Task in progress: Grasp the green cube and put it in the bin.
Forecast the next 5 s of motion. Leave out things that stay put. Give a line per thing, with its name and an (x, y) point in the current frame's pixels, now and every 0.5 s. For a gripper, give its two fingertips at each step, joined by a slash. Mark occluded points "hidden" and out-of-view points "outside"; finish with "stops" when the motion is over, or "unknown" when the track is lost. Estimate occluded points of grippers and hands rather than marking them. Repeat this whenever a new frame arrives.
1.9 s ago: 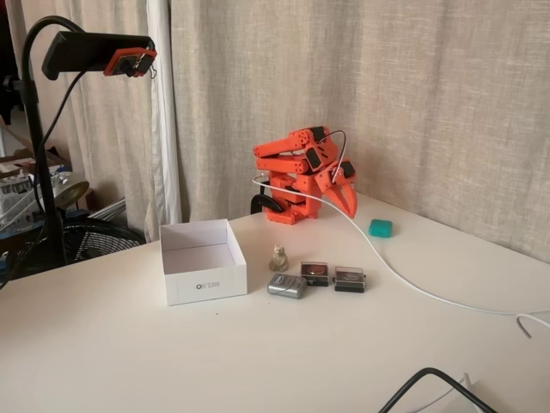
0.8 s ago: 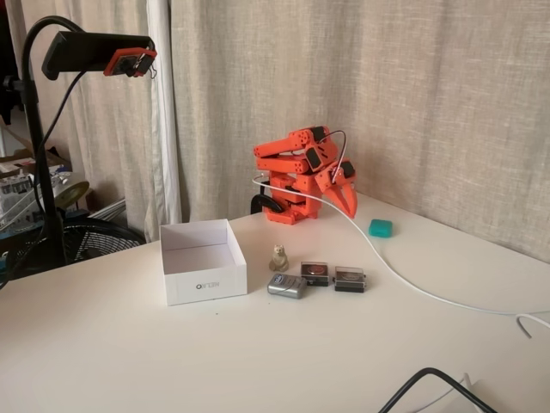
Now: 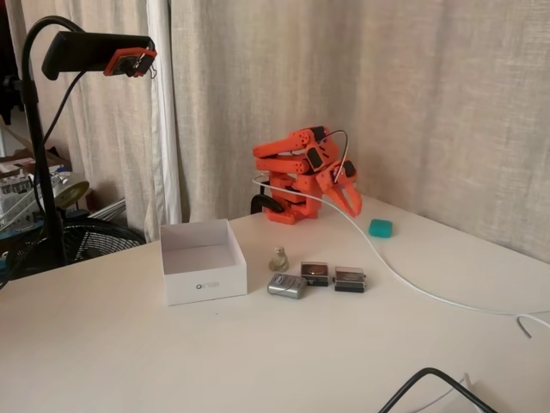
gripper: (355, 218)/(360, 215) (365, 185)/(419, 169) (395, 157)/(460, 147) (387, 179)/(442, 184) (367, 194)/(414, 211) (374, 202)/(405, 213) (372, 204)/(402, 213) (366, 220)/(389, 229) (370, 222)/(397, 230) (366, 220)/(399, 229) (367, 227)/(399, 235)

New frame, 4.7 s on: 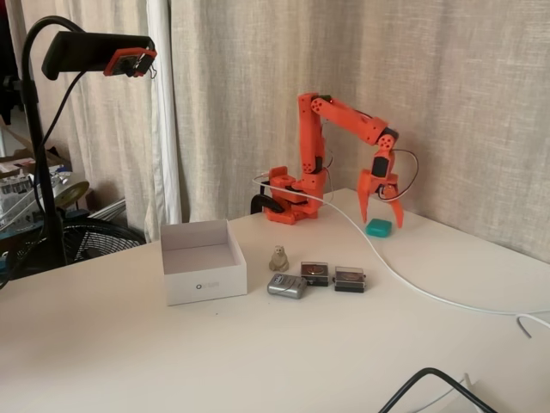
green floss container: (379, 228) (379, 228) (378, 228) (380, 222) (386, 217) (351, 210) (292, 201) (232, 192) (207, 245) (194, 259) (194, 259)
gripper: (367, 223)/(399, 231) (369, 228)/(401, 236) (368, 230)/(388, 234) (370, 226)/(390, 231) (376, 219)/(395, 224) (381, 215)/(400, 218) (304, 208)/(306, 209) (235, 198)/(222, 195) (214, 203)/(185, 195) (254, 198)/(230, 202) (390, 171)/(427, 137)

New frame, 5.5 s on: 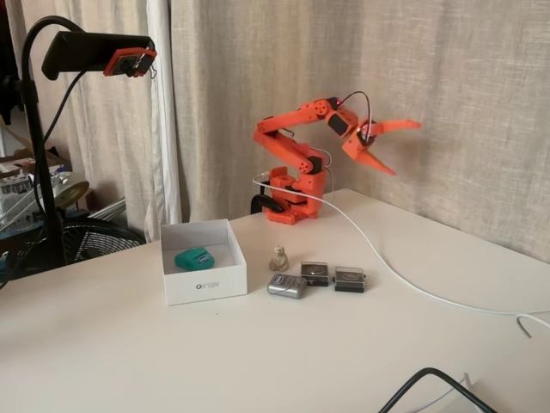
gripper: (392, 171)/(425, 136) (377, 188)/(409, 155) (363, 211)/(386, 199) (362, 212)/(362, 212) stops

